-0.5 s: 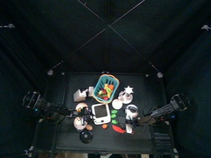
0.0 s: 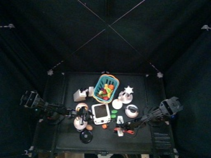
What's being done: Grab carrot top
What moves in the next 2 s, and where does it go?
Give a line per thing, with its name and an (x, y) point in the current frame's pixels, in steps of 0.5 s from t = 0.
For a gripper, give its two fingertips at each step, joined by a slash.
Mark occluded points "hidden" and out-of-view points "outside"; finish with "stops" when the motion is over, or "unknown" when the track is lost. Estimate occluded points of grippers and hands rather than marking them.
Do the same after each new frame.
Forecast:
robot's right gripper: (113, 130)/(113, 122) (109, 129)/(108, 121) (107, 130)/(107, 122) (105, 131)/(105, 123) (104, 131)/(104, 125)

